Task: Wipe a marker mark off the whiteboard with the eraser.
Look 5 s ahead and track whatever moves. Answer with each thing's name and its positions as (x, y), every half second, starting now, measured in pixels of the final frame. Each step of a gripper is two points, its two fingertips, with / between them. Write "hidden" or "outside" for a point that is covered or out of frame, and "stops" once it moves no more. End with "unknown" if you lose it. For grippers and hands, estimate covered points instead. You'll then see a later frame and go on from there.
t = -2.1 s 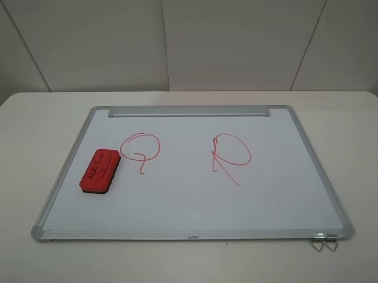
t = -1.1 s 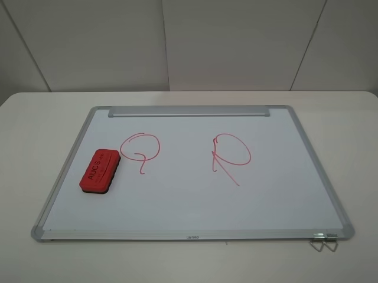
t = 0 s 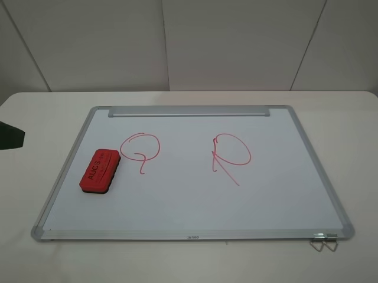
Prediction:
red whiteboard eraser: (100, 171) (100, 171) (100, 171) (100, 171) (100, 171) (100, 171) (100, 172) (102, 155) (110, 140) (122, 139) (139, 142)
black robot gripper: (21, 137)/(24, 140) (66, 153)/(71, 158) (94, 165)/(103, 171) (77, 156)/(106, 163) (77, 161)/(112, 167) (82, 169)/(118, 175) (85, 171)/(116, 177) (89, 153)/(116, 160) (98, 137)/(123, 145) (110, 137)/(133, 145) (126, 139)/(149, 148)

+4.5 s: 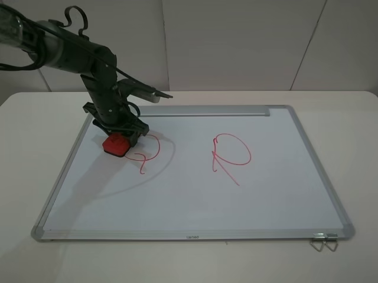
red whiteboard eraser: (123, 139) (139, 143) (154, 149) (142, 164) (126, 176) (129, 162) (136, 142) (137, 131) (122, 144) (129, 142) (153, 141)
black robot gripper: (110, 137)/(133, 145) (127, 140)/(150, 148) (141, 146)/(164, 155) (129, 161)/(152, 171) (113, 172)/(137, 182) (116, 159)/(140, 167) (124, 141)/(146, 148) (126, 131)/(147, 138) (111, 143)/(133, 151) (116, 141)/(139, 148) (141, 140)/(162, 148)

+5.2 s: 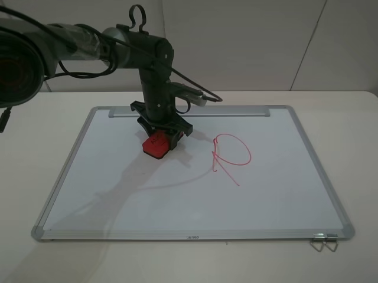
red whiteboard eraser: (163, 141) (154, 144) (129, 137) (112, 141) (100, 162) (95, 180) (93, 188) stops
black robot gripper: (151, 139)/(172, 148) (143, 141)/(164, 151) (118, 135)/(140, 145) (99, 140)/(125, 148) (85, 164)/(116, 167) (80, 181)/(111, 184) (75, 185)/(111, 188) (67, 149)/(105, 153) outside outside outside

